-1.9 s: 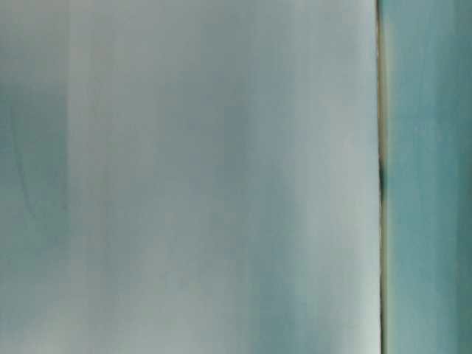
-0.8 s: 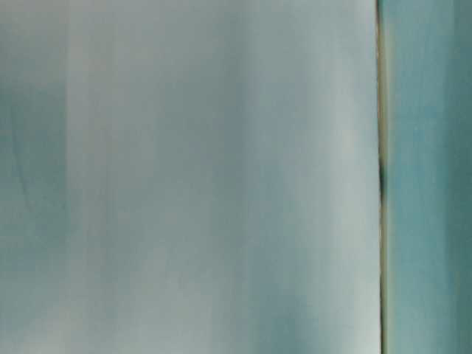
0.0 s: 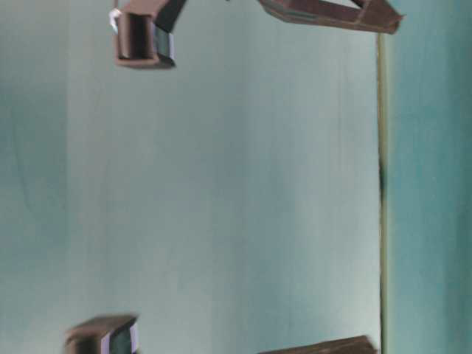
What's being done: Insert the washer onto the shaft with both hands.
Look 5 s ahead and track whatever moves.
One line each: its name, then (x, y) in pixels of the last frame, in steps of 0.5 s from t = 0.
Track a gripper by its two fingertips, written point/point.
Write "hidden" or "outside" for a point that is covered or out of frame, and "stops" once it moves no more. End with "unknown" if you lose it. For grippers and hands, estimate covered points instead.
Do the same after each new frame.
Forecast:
left gripper: (376, 350)/(369, 341) (443, 336)/(438, 330) (455, 338)/(452, 325) (467, 340)/(466, 320) (471, 338)/(471, 316) (471, 334)/(471, 313) (471, 327)/(471, 309) (471, 324)/(471, 308) (471, 321)/(471, 304) (471, 315)/(471, 305) (471, 310)/(471, 305)
right gripper: (402, 18)/(396, 27) (432, 13)/(426, 22) (448, 17)/(435, 31) (465, 21)/(443, 39) (471, 24)/(457, 44) (471, 26)/(471, 47) (471, 26)/(471, 48) (471, 26)/(471, 46) (471, 26)/(471, 46) (471, 31)/(471, 44) (471, 37)/(471, 41)

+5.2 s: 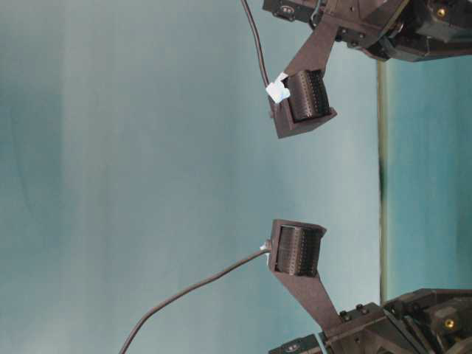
threaded steel shaft: hidden hidden hidden (468, 84) (458, 80) (456, 79) (468, 83) (471, 97) (471, 99) stops
metal washer: hidden hidden hidden (470, 280) (453, 266) (427, 249) (425, 227) (439, 192) (442, 175) (445, 157) (448, 142)
left gripper: (471, 310)/(471, 305) (471, 312)/(471, 308) (471, 318)/(471, 314) (471, 294)/(471, 289) (459, 266)/(454, 261) (435, 248)/(426, 243) (433, 226)/(424, 220) (448, 190)/(439, 185) (452, 172)/(442, 167) (455, 154)/(445, 148) (458, 137)/(448, 131)
right gripper: (471, 37)/(471, 41) (471, 38)/(471, 42) (471, 40)/(471, 44) (471, 52)/(471, 55) (470, 53)/(464, 57) (469, 51)/(463, 56) (471, 48)/(471, 52) (471, 49)/(471, 52) (471, 53)/(471, 56) (471, 57)/(471, 60) (471, 62)/(471, 65)

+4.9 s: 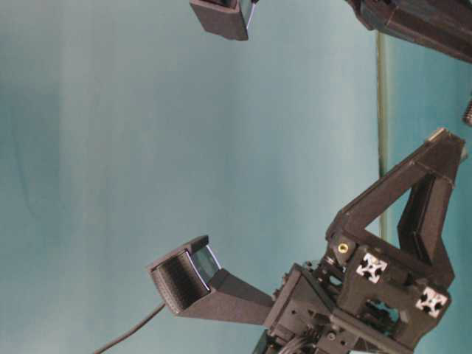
threaded steel shaft: (471, 103) (469, 97) (468, 92) (469, 90) (469, 94) (468, 97) (467, 97) (468, 99) stops
metal washer: (448, 144) (452, 133) (456, 122) (460, 112) (464, 102) (468, 94) (471, 87) stops
left gripper: (457, 139)/(447, 133) (462, 128)/(451, 122) (465, 118)/(454, 112) (470, 107)/(459, 101) (471, 96)/(465, 92) (471, 87)/(469, 82) (471, 79)/(471, 74) (471, 79)/(469, 81) (471, 83)/(464, 95) (467, 101)/(453, 113) (453, 133)/(428, 143)
right gripper: (471, 60)/(471, 63) (471, 69)/(471, 72) stops

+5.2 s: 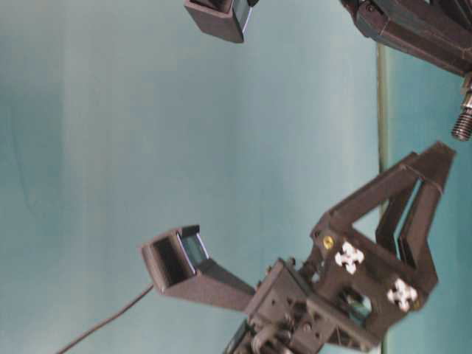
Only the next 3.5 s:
left gripper: (448, 146)/(417, 156) (444, 174)/(413, 175) (447, 192)/(416, 189) (453, 198)/(421, 195) stops

